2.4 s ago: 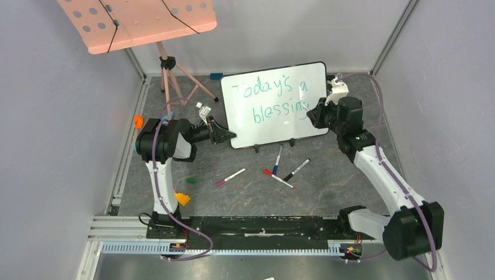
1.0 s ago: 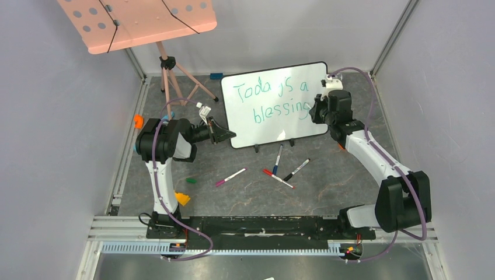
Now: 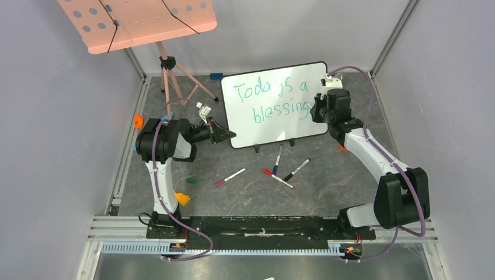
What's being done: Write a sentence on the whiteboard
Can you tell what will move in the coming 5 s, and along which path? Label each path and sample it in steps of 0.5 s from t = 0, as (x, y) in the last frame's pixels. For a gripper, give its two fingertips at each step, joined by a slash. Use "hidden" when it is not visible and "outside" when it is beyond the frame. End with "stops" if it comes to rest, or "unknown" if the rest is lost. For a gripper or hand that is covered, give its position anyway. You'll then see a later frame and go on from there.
white marker with green ink: (318, 110) (320, 106) (322, 102) (323, 102) (324, 105) (325, 117) (315, 130) (310, 136) (309, 137) stops
robot's left gripper: (236, 134)/(236, 134) (235, 133)/(236, 135) (233, 135)/(234, 138) (218, 140)/(221, 142) (210, 143)/(220, 154) (200, 139)/(213, 148) (199, 155)/(210, 151) (203, 153)/(223, 146) (176, 179)/(185, 167) (182, 187)/(188, 177) (188, 184)/(189, 181)
robot's right gripper: (314, 110)/(315, 110) (315, 108)/(316, 108) (322, 101)/(323, 101) (322, 102)/(323, 102) (323, 105)/(324, 105) (324, 120)/(325, 120) (315, 131)/(316, 131) (307, 137)/(308, 137) stops

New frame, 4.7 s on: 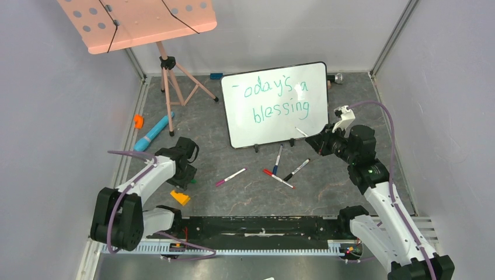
white marker with green ink: (309, 137) (303, 141) (263, 166) (244, 170) (235, 166) (232, 166) (230, 165) (229, 166) (230, 168) (232, 171) (239, 172)
green marker cap: (191, 180) (190, 183) (205, 165) (209, 162) (210, 161) (210, 161) (210, 160) (211, 161) (214, 165) (217, 168) hidden
robot's left gripper: (185, 188)/(190, 178) (189, 181)/(189, 181) (205, 165)/(205, 165) (210, 162)/(210, 162) (210, 160)/(210, 160) (210, 160)/(210, 160) (210, 160)/(210, 160) (209, 159)/(209, 159) (212, 162)/(212, 162) (219, 168)/(219, 168) (233, 175)/(233, 175)
robot's right gripper: (307, 138)/(308, 138) (301, 142)/(302, 142) (263, 167)/(263, 167) (241, 170)/(242, 169) (235, 168)/(236, 167) (234, 167)/(234, 167) (232, 167)/(232, 166) (230, 166)/(231, 166) (226, 166)/(226, 165) (228, 169)/(229, 168) (242, 175)/(242, 174)

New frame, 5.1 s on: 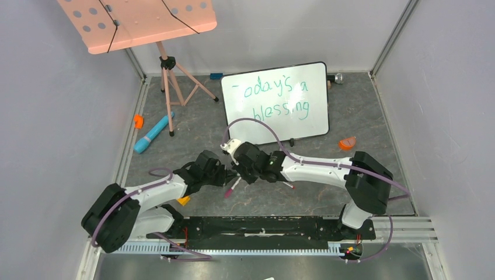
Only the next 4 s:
robot's left gripper: (236, 174)/(236, 174) (238, 168)/(238, 168) (239, 169)/(239, 169) (228, 171)/(228, 171) (212, 174)/(222, 156) (205, 149)/(226, 148) (187, 143)/(209, 143) (179, 140)/(200, 141) (174, 132)/(194, 131)
robot's right gripper: (243, 174)/(244, 173) (245, 167)/(245, 166) (247, 170)/(247, 169) (243, 168)/(254, 157) (280, 146)/(295, 139) (330, 138)/(347, 140) (339, 145)/(356, 147) (337, 139)/(354, 140) (333, 136)/(356, 137)

